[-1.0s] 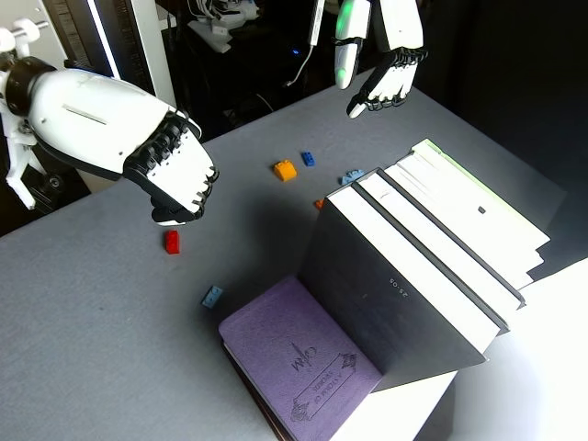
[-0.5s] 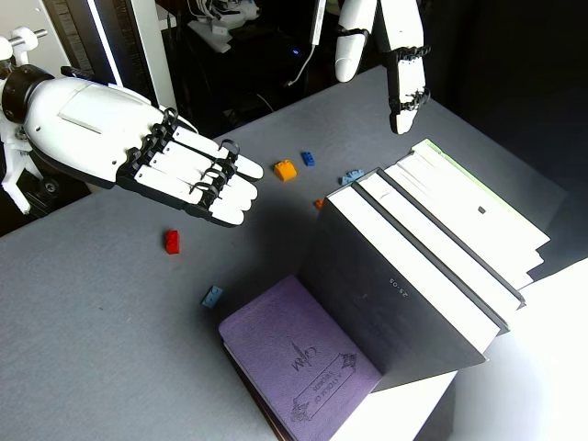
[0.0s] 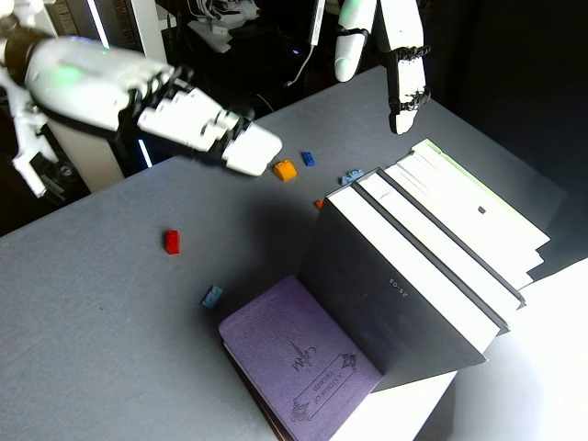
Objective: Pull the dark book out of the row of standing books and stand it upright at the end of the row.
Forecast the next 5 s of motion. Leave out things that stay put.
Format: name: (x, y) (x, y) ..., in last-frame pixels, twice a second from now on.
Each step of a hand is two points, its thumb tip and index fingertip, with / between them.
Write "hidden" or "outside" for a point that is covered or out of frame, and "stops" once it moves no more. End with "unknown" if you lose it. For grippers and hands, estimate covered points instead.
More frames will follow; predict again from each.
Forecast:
dark hardcover book: (398, 270) (398, 270) (398, 270) (398, 270) (398, 270) (385, 245) (364, 217) (342, 197) (324, 185) (309, 187) (298, 204)
left robot hand: (220, 142)/(278, 144) (349, 125)/(417, 47) (400, 135)/(475, 46) (392, 153)/(462, 86) (382, 185)/(444, 137) (351, 160)/(402, 107) (316, 141)/(356, 96) (289, 134)/(325, 103) (266, 134)/(302, 109) (245, 148)/(279, 125) (228, 174)/(260, 158)

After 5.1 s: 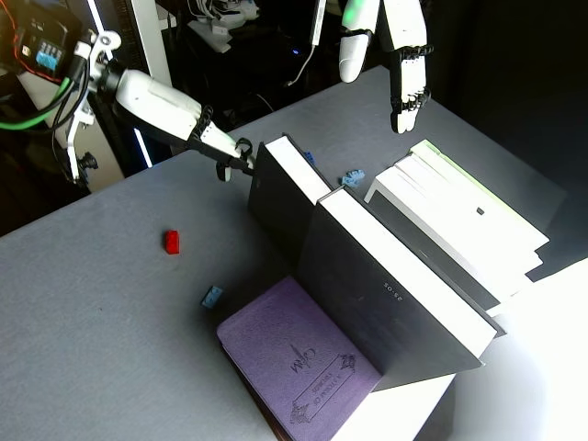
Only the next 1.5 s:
dark hardcover book: (296, 209) (294, 225) stops
left robot hand: (225, 180)/(256, 165) (217, 188)/(253, 179) (199, 172)/(228, 185) (177, 177)/(197, 236)

